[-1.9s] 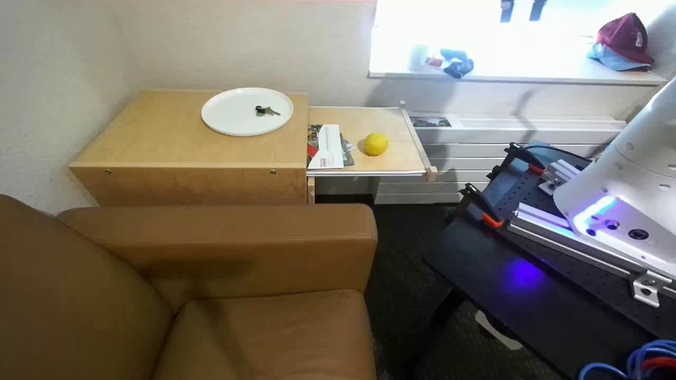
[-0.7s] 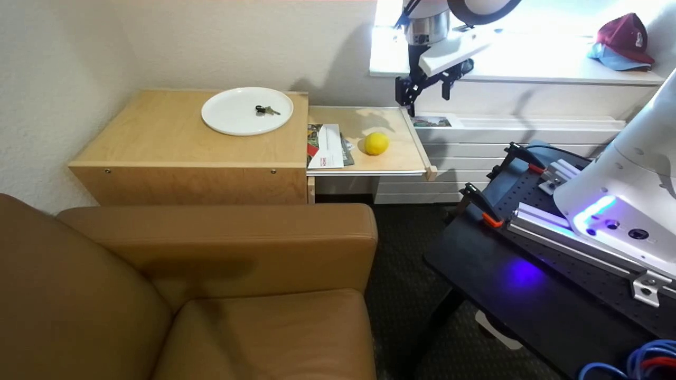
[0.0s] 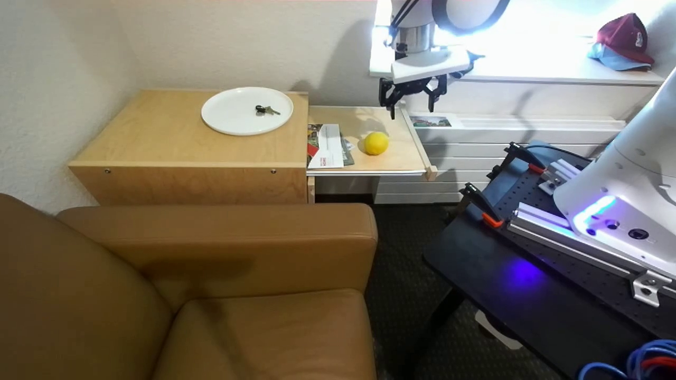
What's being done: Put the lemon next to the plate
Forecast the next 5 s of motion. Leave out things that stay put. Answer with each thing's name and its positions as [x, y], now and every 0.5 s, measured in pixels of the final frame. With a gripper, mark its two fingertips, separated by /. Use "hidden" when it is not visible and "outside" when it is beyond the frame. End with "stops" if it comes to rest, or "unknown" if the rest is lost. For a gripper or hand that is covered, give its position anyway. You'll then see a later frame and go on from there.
yellow lemon: [376, 144] [376, 144] [376, 144] [376, 144] [376, 144] [376, 144] [376, 144] [374, 144] [373, 143] [370, 138] [366, 128]
gripper: [427, 110]/[393, 117] [412, 129]/[379, 126] [407, 133]/[376, 128] [397, 138]/[369, 128] [391, 138]/[365, 126] [394, 146]/[368, 136] [389, 147]/[365, 136] [386, 151]/[362, 140] [382, 153]/[364, 145] [380, 148]/[361, 141] [376, 136]/[351, 130]

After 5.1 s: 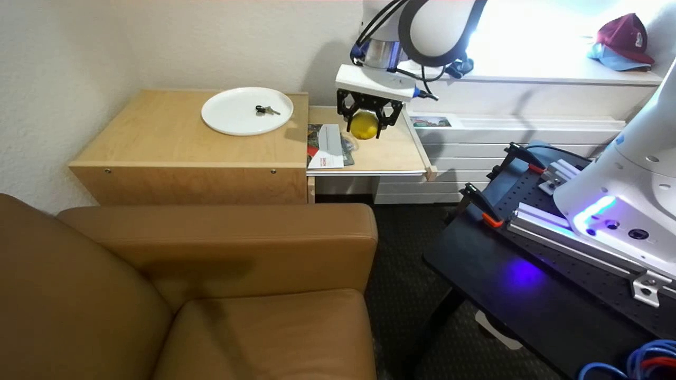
yellow lemon: [364, 126] [347, 135] [330, 144] [314, 142] [299, 141] [286, 139] [283, 139] [280, 139] [272, 140] [275, 145] [271, 136]
gripper: [375, 135]/[349, 130] [377, 138]/[351, 133] [343, 151]/[315, 148] [330, 154]/[302, 152] [312, 145]/[287, 136] [296, 153]/[275, 141] [297, 154]/[279, 141] [289, 151]/[275, 137] [281, 153]/[268, 138] [284, 161]/[265, 142] [269, 140]/[249, 117]

